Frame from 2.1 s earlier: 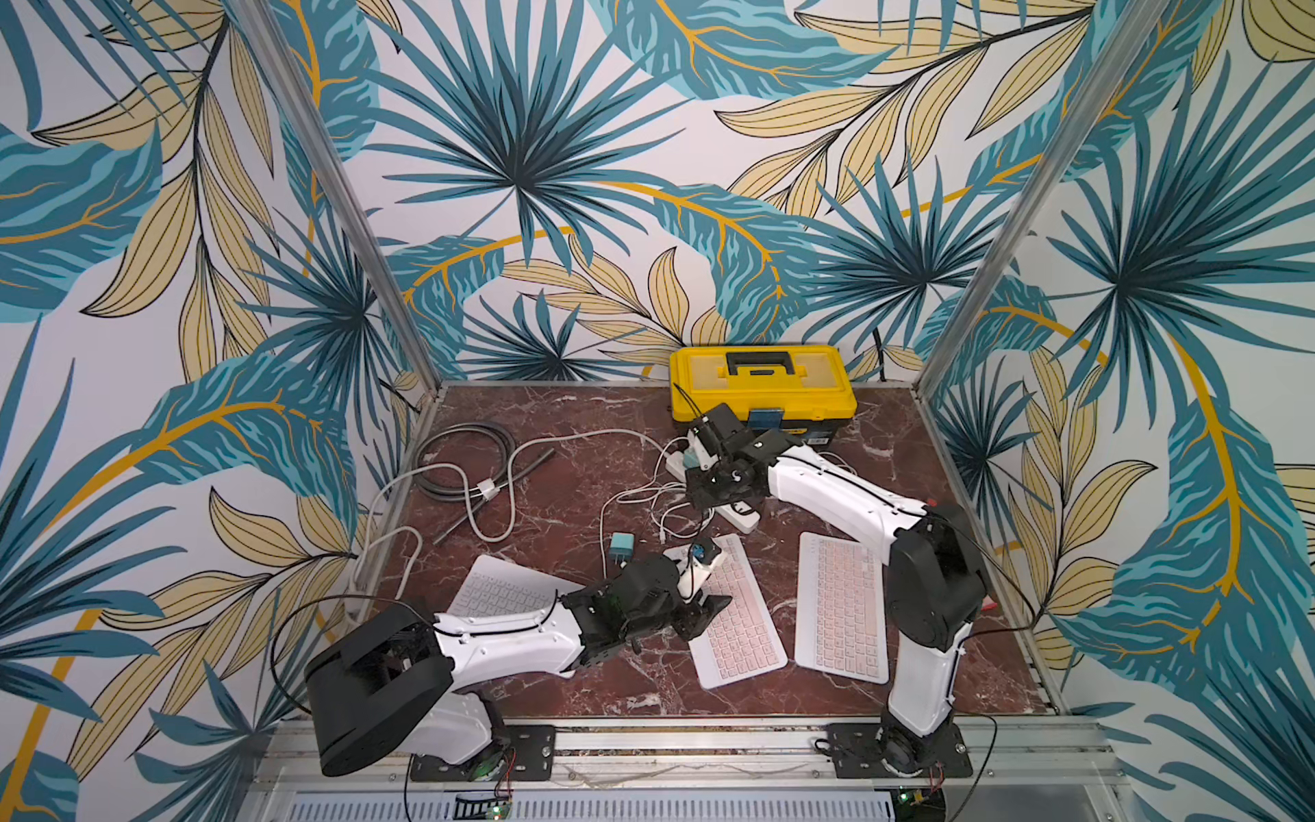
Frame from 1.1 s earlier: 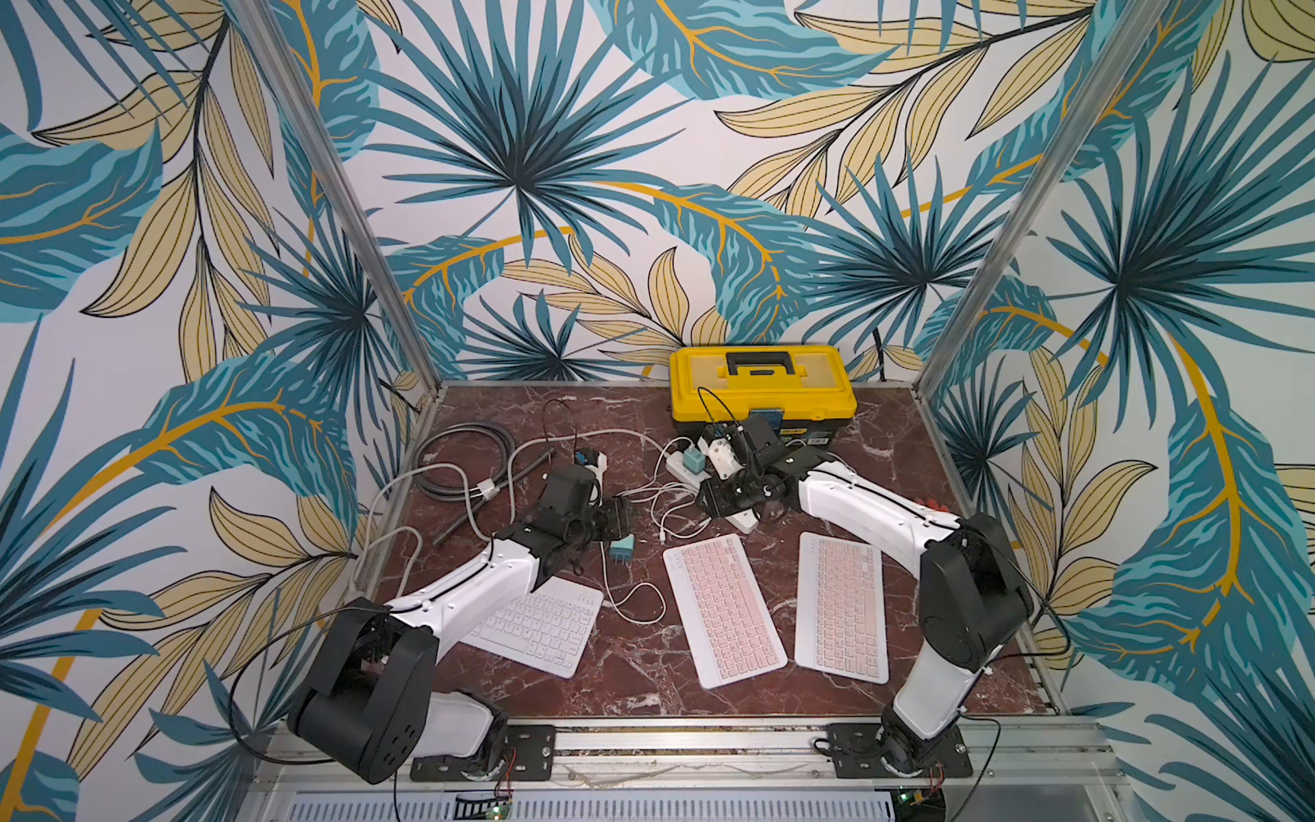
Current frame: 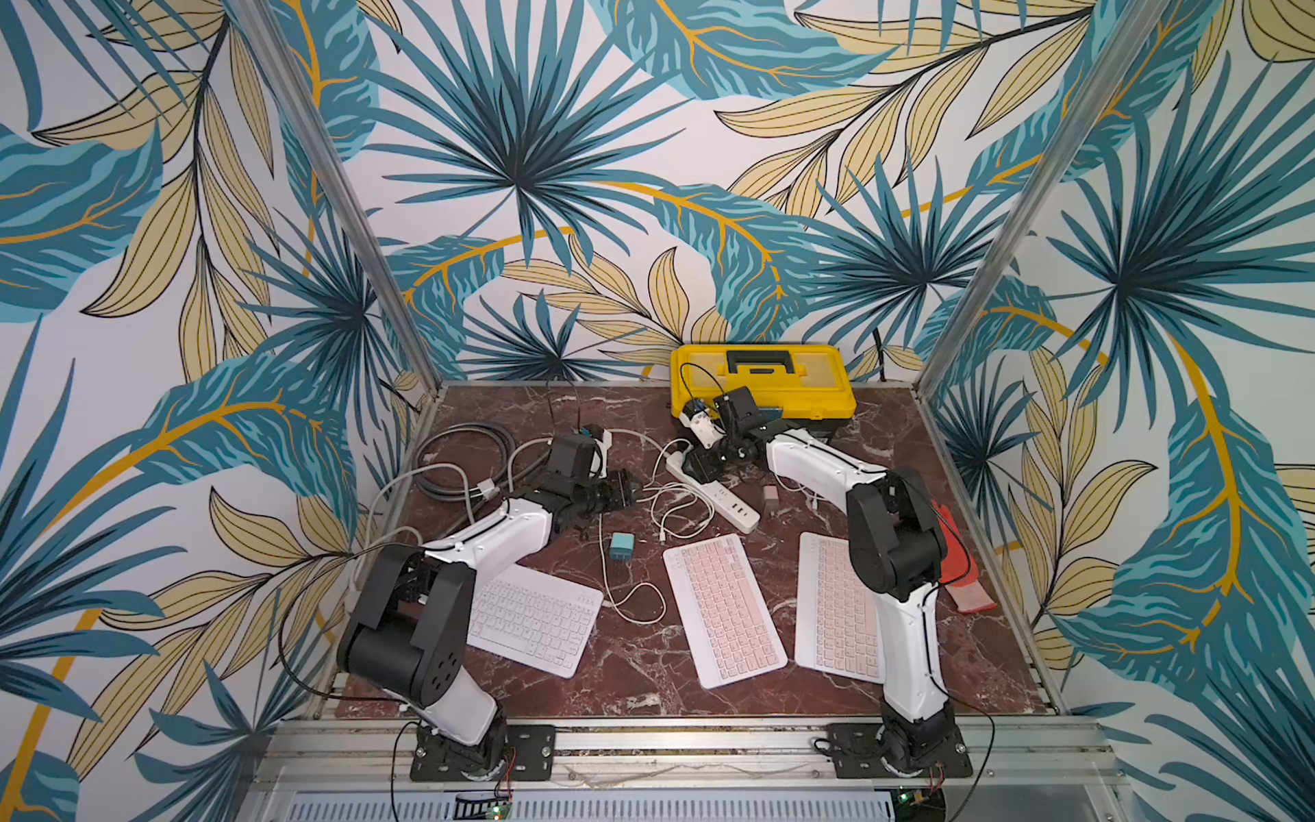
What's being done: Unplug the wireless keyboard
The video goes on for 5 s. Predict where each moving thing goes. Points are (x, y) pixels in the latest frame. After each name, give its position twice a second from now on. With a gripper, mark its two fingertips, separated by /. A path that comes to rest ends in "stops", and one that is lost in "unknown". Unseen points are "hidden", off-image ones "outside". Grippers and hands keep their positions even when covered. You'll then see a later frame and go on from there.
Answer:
white power strip: (713, 489) (711, 493) (707, 493) (690, 495) (685, 493) (678, 491) stops
teal charger block: (692, 460) (690, 462) (686, 464) (668, 466) (660, 461) (651, 457) stops
right gripper: (684, 464)/(701, 481) (684, 462)/(701, 479) (680, 462)/(697, 479) (664, 462)/(680, 479) (655, 459)/(672, 476) (646, 456)/(663, 473) stops

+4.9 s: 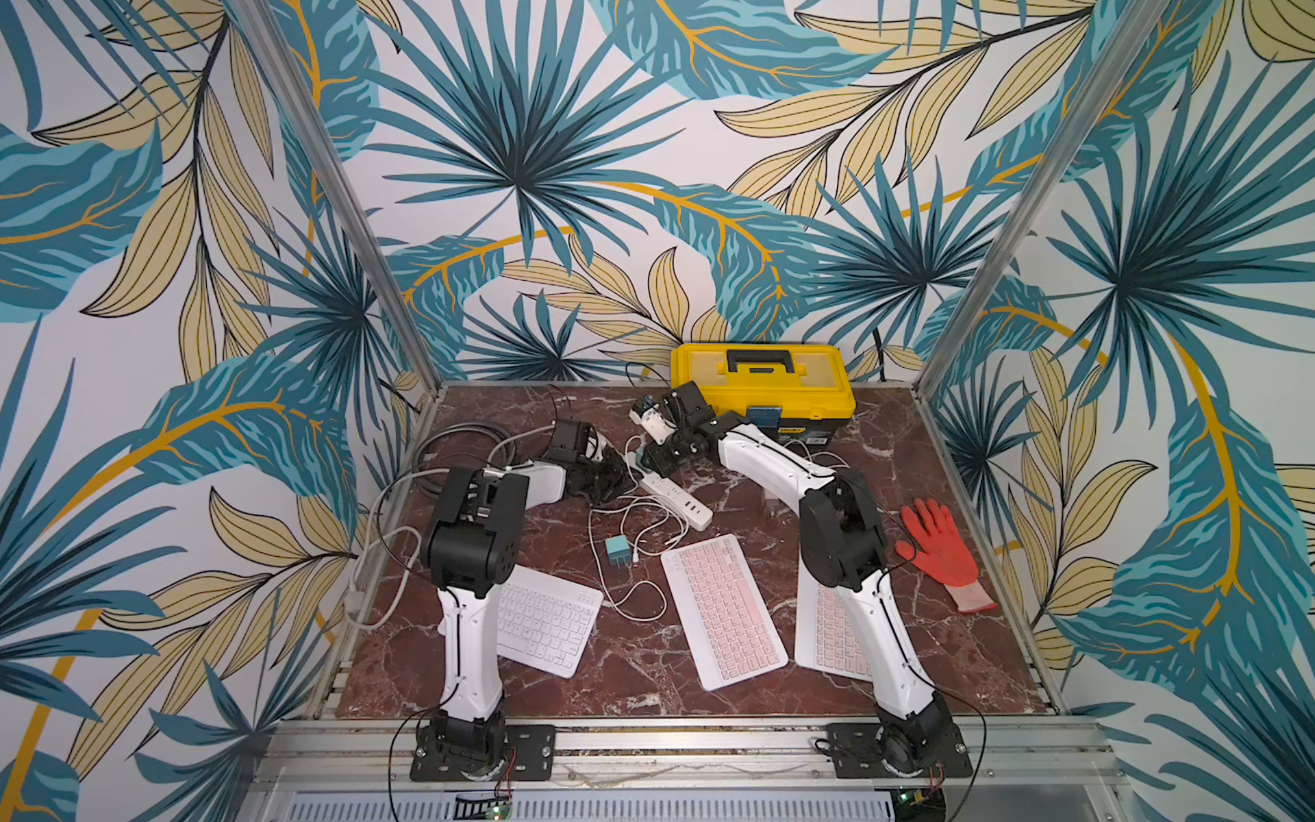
teal charger block: (643, 458) (645, 462) (643, 462) (643, 464) (647, 461) (651, 464) (680, 463) (676, 491) (666, 486) stops
left gripper: (635, 473)/(625, 493) (635, 475)/(625, 495) (637, 475)/(625, 495) (635, 475)/(625, 495) (637, 475)/(625, 495) (639, 475)/(627, 495) (616, 450)/(606, 468) (639, 467)/(631, 476) (653, 482)/(646, 496) (665, 486)/(656, 502) (668, 489)/(657, 505)
right gripper: (639, 456)/(655, 473) (641, 462)/(657, 479) (639, 460)/(656, 477) (639, 462)/(655, 479) (642, 457)/(659, 474) (647, 458)/(663, 475) (672, 458)/(687, 471) (670, 485)/(684, 496) (666, 477)/(677, 490) stops

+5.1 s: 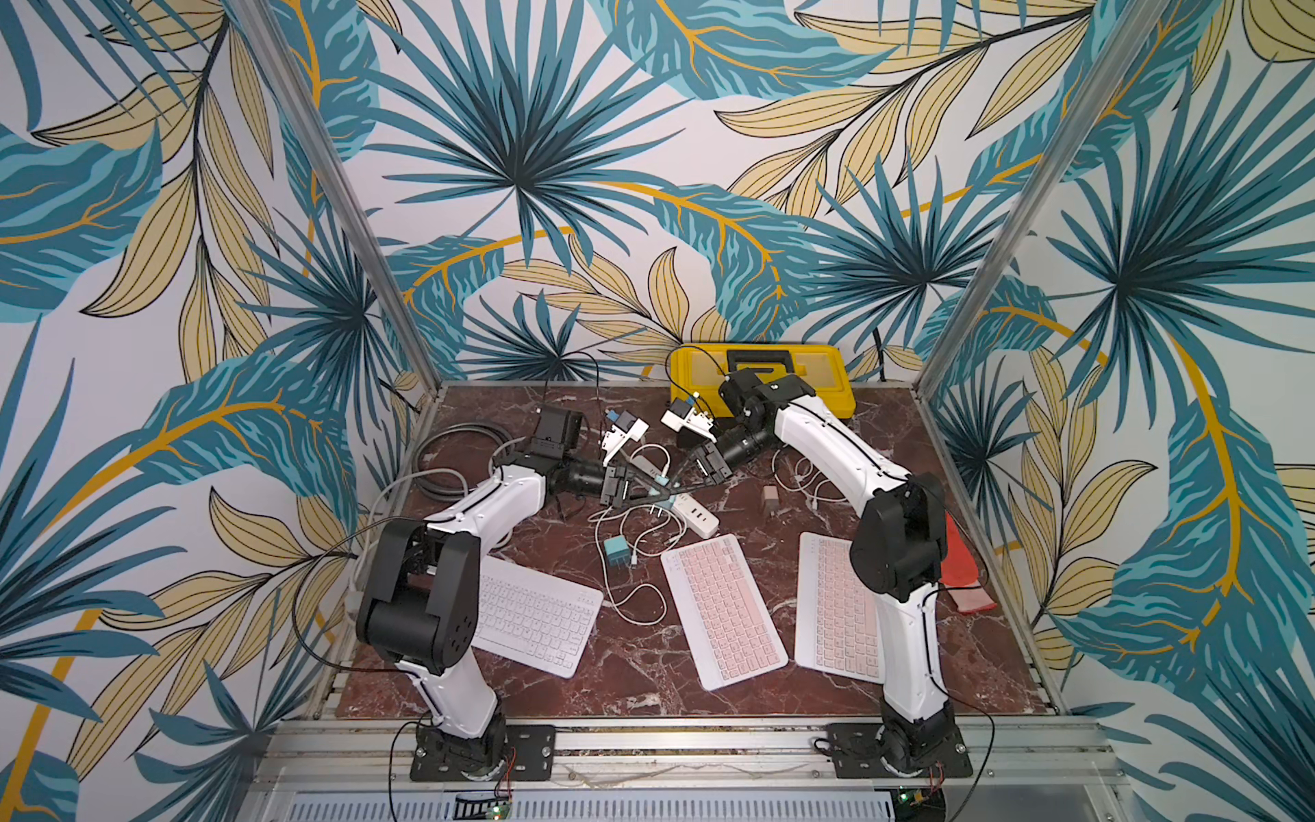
teal charger block: (660, 487) (657, 485) (655, 485) (653, 483) (649, 481) (643, 482) (641, 483) (641, 484) (641, 488) (641, 505) (618, 510)
left gripper: (668, 489)/(657, 506) (662, 487)/(653, 506) (657, 489)/(649, 508) (654, 485)/(646, 505) (649, 479)/(641, 499) (648, 480)/(639, 499) (647, 481)/(639, 499) (647, 481)/(639, 500) (648, 484)/(639, 503) (651, 501)/(639, 520) (626, 507)/(616, 526)
right gripper: (660, 481)/(670, 493) (660, 481)/(670, 493) (661, 479)/(671, 493) (659, 477)/(669, 491) (657, 473)/(668, 487) (641, 460)/(653, 471) (635, 457)/(647, 467) (635, 463)/(647, 471) (636, 464)/(648, 473) (649, 454)/(662, 464) (661, 442)/(674, 454)

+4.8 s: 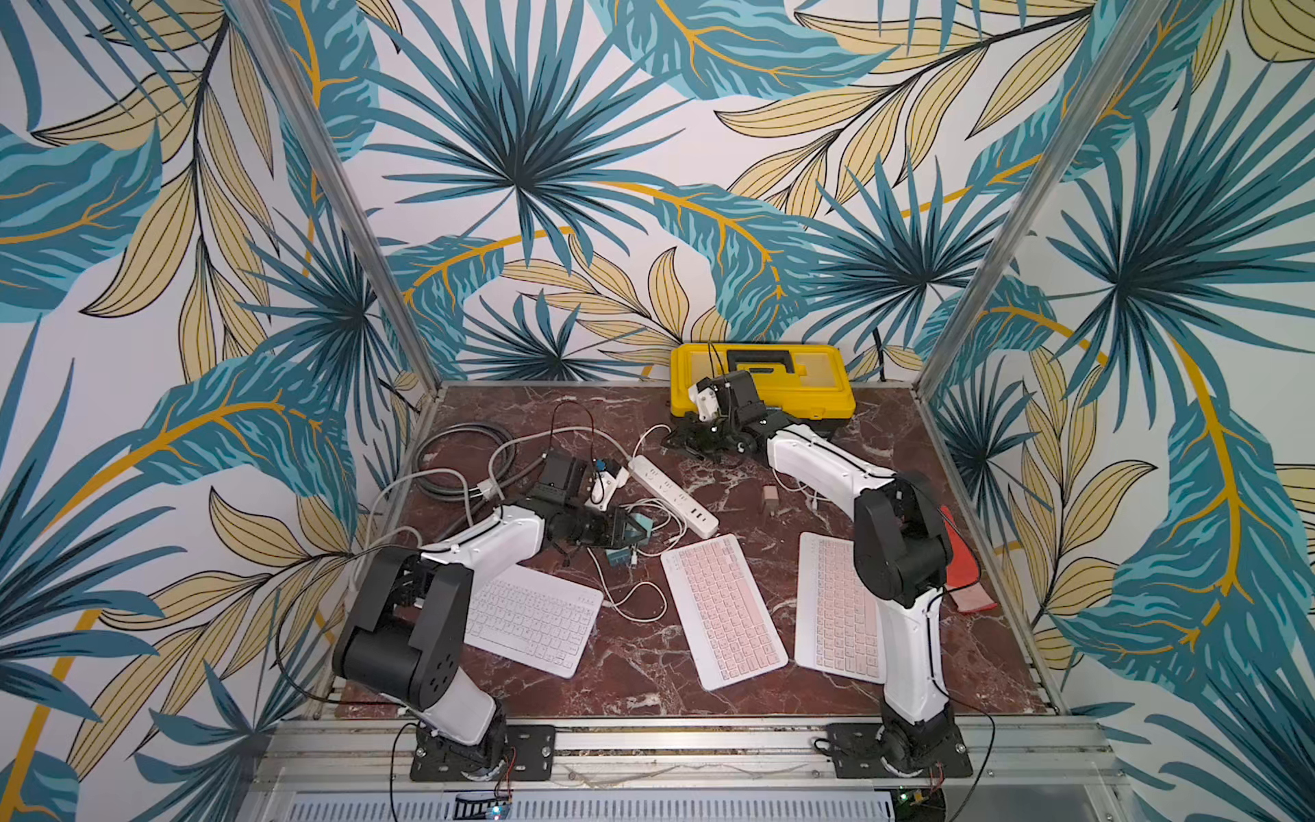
teal charger block: (639, 522) (586, 493) (564, 492) stops
left gripper: (649, 520)/(637, 538) (592, 487)/(586, 508) (571, 484)/(564, 504) (569, 483)/(561, 503) (566, 484)/(557, 505) (558, 484)/(547, 508) (555, 517)/(537, 546) (560, 582)/(532, 610) (563, 600)/(528, 629) (558, 595)/(520, 627) (557, 594)/(518, 627)
right gripper: (662, 438)/(674, 450) (660, 448)/(674, 460) (627, 463)/(642, 475) (613, 472)/(627, 484) (622, 475)/(636, 488) (641, 479)/(656, 492) (657, 507)/(674, 522) (642, 566)/(664, 582) (612, 606)/(635, 621) (601, 606)/(622, 619) (602, 593)/(621, 605)

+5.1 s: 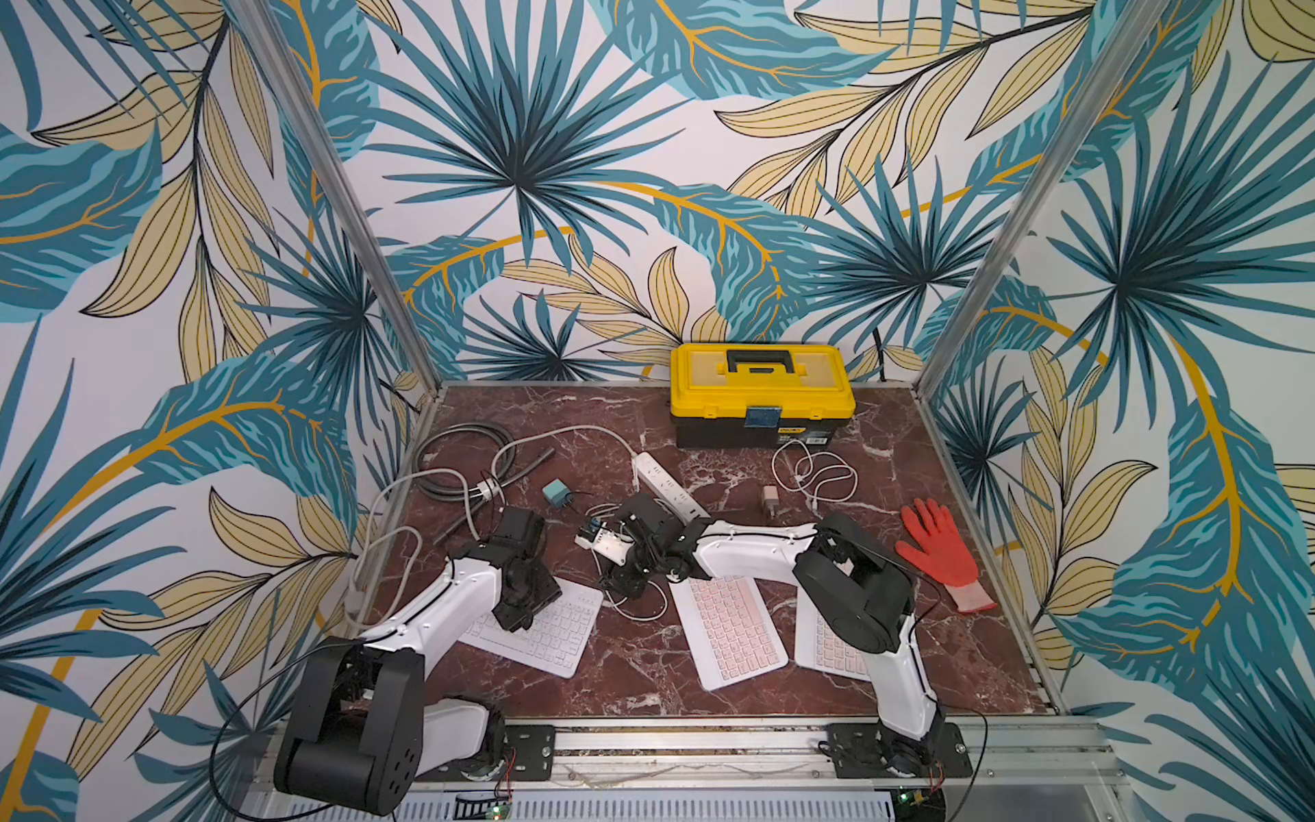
right gripper: (604, 588)/(623, 600) (598, 575)/(616, 588) (603, 570)/(622, 583) (624, 566)/(642, 579) (630, 571)/(649, 585) (620, 587)/(639, 602) (610, 604)/(630, 618) (605, 608)/(625, 622) (599, 608)/(616, 621) stops

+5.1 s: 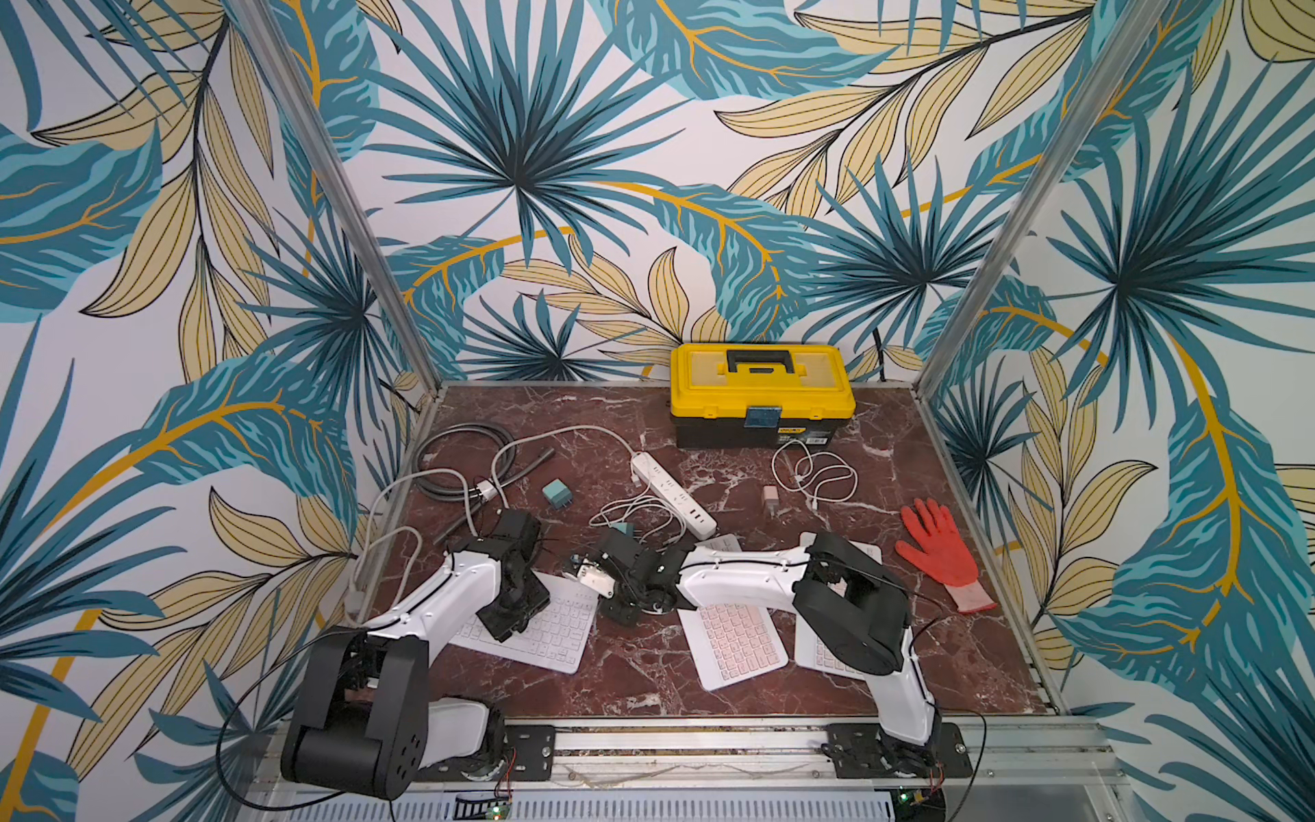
left gripper: (547, 602)/(499, 637) (547, 602)/(499, 637) (547, 602)/(499, 637) (547, 602)/(499, 637) (547, 602)/(499, 637) (547, 602)/(499, 637) (546, 602)/(499, 637) (545, 601)/(499, 637) (554, 573)/(519, 608) (592, 510)/(592, 538) (577, 508)/(575, 540)
right gripper: (598, 606)/(612, 619) (614, 606)/(631, 619) (625, 608)/(641, 621) (607, 606)/(625, 619) (600, 602)/(614, 614) (595, 604)/(607, 614) (601, 600)/(614, 611) (615, 591)/(629, 601) (643, 556)/(657, 573) (705, 499)/(711, 524) (756, 493)/(758, 522)

